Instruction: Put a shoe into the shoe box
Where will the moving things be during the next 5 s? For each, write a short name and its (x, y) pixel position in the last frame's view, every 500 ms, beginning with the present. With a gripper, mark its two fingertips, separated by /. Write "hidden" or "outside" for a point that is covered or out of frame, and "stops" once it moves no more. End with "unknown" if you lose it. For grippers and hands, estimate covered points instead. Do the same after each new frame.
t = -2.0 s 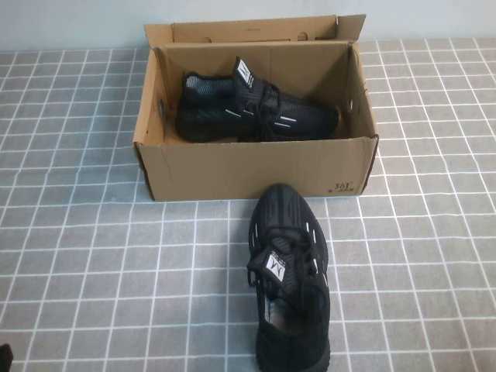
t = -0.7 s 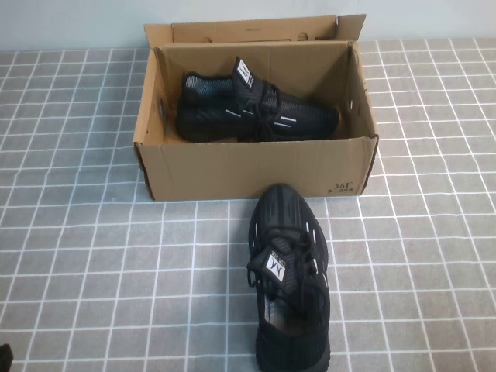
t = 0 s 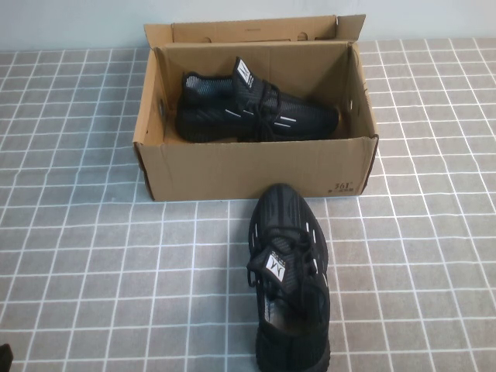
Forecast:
black sneaker: (289, 281) (289, 281) (289, 281) (289, 281) (291, 282) (291, 282) (291, 282) (294, 282) (305, 275) (325, 257) (345, 239)
robot's right gripper: outside (382, 261)/(382, 261) (265, 298)/(276, 262) (273, 283)/(283, 245) (278, 273)/(291, 236) (277, 262)/(294, 226) (272, 272)/(289, 236) (283, 265)/(295, 233) (312, 247)/(313, 244) (355, 163)/(357, 158) (350, 152)/(351, 147)

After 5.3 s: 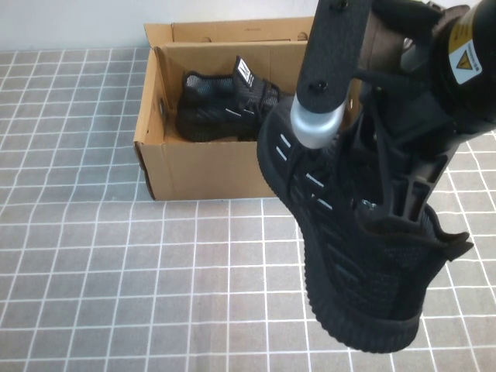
black sneaker: (357, 229) (346, 218) (335, 208) (357, 135) (369, 80) (337, 100) (314, 114) (322, 119) (340, 116) (335, 109) (307, 103)
robot's left gripper: outside outside outside (68, 187)/(68, 187) (164, 105)/(165, 105) (196, 20)/(205, 31) (251, 29)/(261, 67) (288, 72)/(296, 107) (304, 81)/(310, 116) (320, 101)/(321, 109) (289, 113)/(289, 114)
robot's right gripper: (350, 151)/(352, 146) (350, 151)/(351, 146) (331, 130)/(333, 126) (374, 38)/(377, 35) (366, 25)/(368, 23) (338, 36)/(339, 33) (282, 69)/(281, 65) (305, 81)/(304, 77) (308, 74)/(307, 70) (304, 75)/(303, 71) (350, 56)/(363, 20)

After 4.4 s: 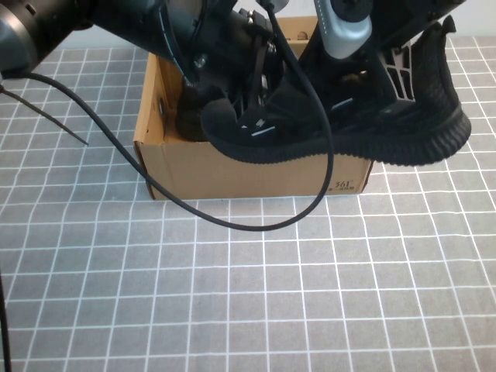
black sneaker: (341, 110) (313, 104) (284, 99) (256, 93) (261, 107) (265, 119) (266, 123) (266, 121) (265, 128) (266, 135) (267, 139)
robot's left gripper: (318, 95)/(321, 112) (297, 126)/(297, 127) (262, 51)/(262, 53) (261, 79)/(261, 81) (269, 99)/(269, 100) (273, 120)/(273, 122) (276, 130)/(276, 131) (277, 104)/(277, 105) (274, 136)/(274, 137) (277, 139)/(277, 141) (277, 67)/(282, 100)
robot's right gripper: (302, 76)/(301, 72) (324, 71)/(332, 33) (472, 3)/(474, 2) outside outside outside outside outside outside outside outside

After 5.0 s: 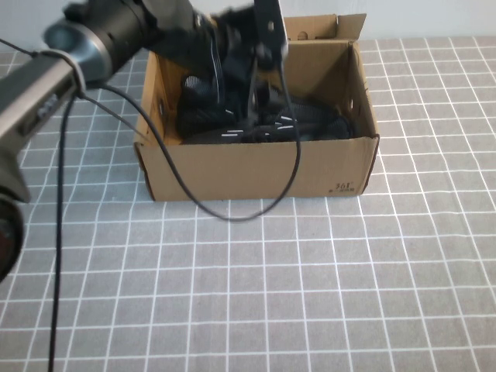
robot's left gripper: (277, 67)/(282, 100) (273, 24)/(280, 31) outside outside outside (54, 315)/(54, 315) (67, 360)/(67, 361) stops

